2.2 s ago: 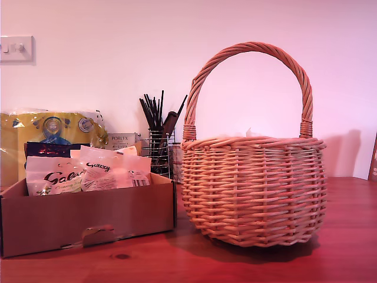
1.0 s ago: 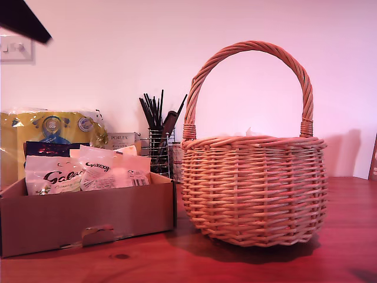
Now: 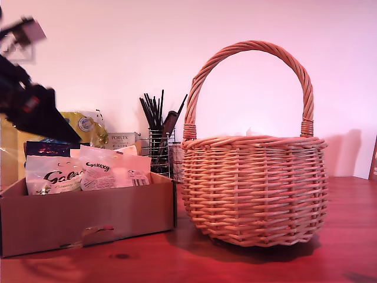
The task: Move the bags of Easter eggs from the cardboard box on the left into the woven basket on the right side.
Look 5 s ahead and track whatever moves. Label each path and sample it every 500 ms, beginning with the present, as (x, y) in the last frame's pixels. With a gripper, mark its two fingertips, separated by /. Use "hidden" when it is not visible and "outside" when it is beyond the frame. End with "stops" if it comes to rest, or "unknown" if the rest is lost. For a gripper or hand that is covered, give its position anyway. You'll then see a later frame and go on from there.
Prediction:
white Galaxy chocolate bag with barcode: (115, 186) (115, 186) (114, 185) (115, 183) (118, 148) (156, 126) (203, 110) (250, 94) hidden hidden hidden
left gripper: (80, 140)/(77, 141) (100, 168)/(95, 166) (120, 193)/(113, 187) (121, 199)/(118, 196) (118, 159)/(116, 157) (156, 140)/(154, 139) (205, 129)/(202, 128) (253, 117)/(250, 118) (256, 94)/(247, 96) (205, 66)/(198, 67) (102, 61)/(98, 60)

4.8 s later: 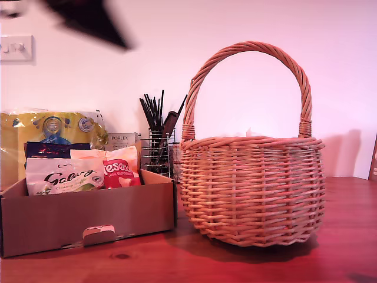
white and green Galaxy truffle bag: (66, 195) (66, 195) (66, 195) (66, 195) (73, 196) (80, 197) (80, 197) (83, 201) (91, 188) (116, 149) (136, 79)
left gripper: (130, 48)/(125, 48) (61, 80)/(58, 79) (67, 122)/(64, 121) (66, 159)/(65, 155) (71, 181)/(67, 173) (80, 191)/(69, 182) (76, 200)/(63, 192) (76, 216)/(66, 208) (81, 202)/(77, 199) (104, 155)/(100, 154) (124, 83)/(120, 84)

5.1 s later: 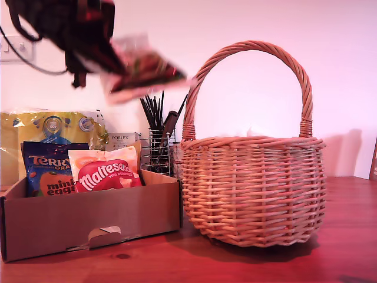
white and green Galaxy truffle bag: (138, 70) (147, 57) (154, 54) (176, 41) (193, 42) (216, 57) (225, 90) (226, 97) (231, 113) (237, 130) (241, 141)
left gripper: (126, 74)/(122, 75) (141, 65)/(137, 66) (147, 65)/(144, 66) (171, 51)/(167, 53) (190, 52)/(186, 54) (211, 65)/(208, 67) (217, 99)/(213, 100) (209, 95)/(205, 96) (189, 77)/(185, 78) (169, 59)/(165, 61) (154, 53)/(150, 55)

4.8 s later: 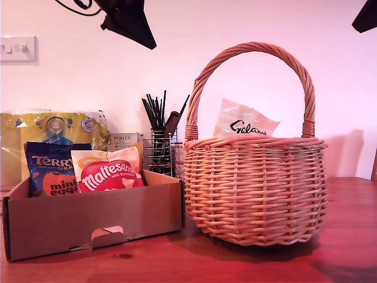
blue Terry's mini eggs bag: (59, 180) (59, 180) (59, 180) (59, 180) (59, 180) (57, 180) (57, 180) (56, 181) (58, 189) (58, 190) (57, 186)
open cardboard box: (93, 206) (93, 206) (93, 206) (93, 206) (93, 206) (92, 206) (91, 206) (91, 206) (93, 212) (95, 217) (95, 218)
left gripper: (155, 47)/(151, 48) (152, 69)/(148, 70) (148, 92)/(144, 91) (145, 115)/(140, 112) (111, 77)/(106, 79) (87, 85)/(83, 87) (89, 125)/(86, 125) (89, 148)/(86, 148) (101, 164)/(96, 160) (113, 161)/(102, 158) (133, 148)/(111, 150)

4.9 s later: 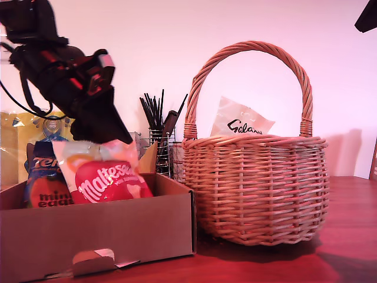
red and white Maltesers bag: (108, 188) (111, 180) (105, 178) (98, 176) (113, 130) (115, 119) (117, 107) (118, 95) (118, 82) (129, 66) (107, 170)
blue Terry's mini eggs bag: (58, 188) (53, 179) (47, 179) (41, 179) (59, 196) stops
open cardboard box: (95, 218) (95, 219) (90, 221) (86, 224) (99, 221) stops
left gripper: (131, 142)/(108, 147) (143, 170)/(123, 164) (135, 172)/(123, 166) (127, 173)/(123, 169) (140, 116)/(137, 113) (143, 102)/(139, 99) (145, 86)/(141, 84) (146, 70)/(143, 68) (147, 53)/(144, 52) (152, 25)/(148, 25) (181, 22)/(177, 24)
right gripper: (355, 25)/(361, 32) (355, 25)/(361, 32) (353, 24)/(360, 31) (352, 23)/(359, 30) (352, 23)/(359, 30) (352, 23)/(358, 30) (350, 21)/(357, 28) (347, 19)/(354, 26) (345, 16)/(351, 24) (340, 15)/(347, 23) (341, 16)/(348, 24)

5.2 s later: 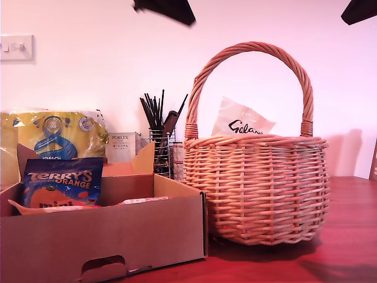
red and white Maltesers bag: (97, 217) (97, 217) (97, 217) (97, 217) (97, 217) (97, 217) (101, 216) (106, 215) (110, 214) stops
blue Terry's mini eggs bag: (61, 196) (61, 196) (61, 196) (61, 196) (61, 196) (61, 196) (58, 197) (52, 197) (51, 186) (50, 184) (47, 189)
left gripper: (194, 22)/(190, 25) (157, 44)/(152, 47) (111, 40)/(107, 44) (78, 123)/(73, 126) (100, 118)/(96, 121) (91, 136)/(87, 137) (79, 153)/(74, 152) (72, 172)/(65, 167) (75, 173)/(62, 167) (68, 194)/(59, 185) (58, 212)/(55, 206)

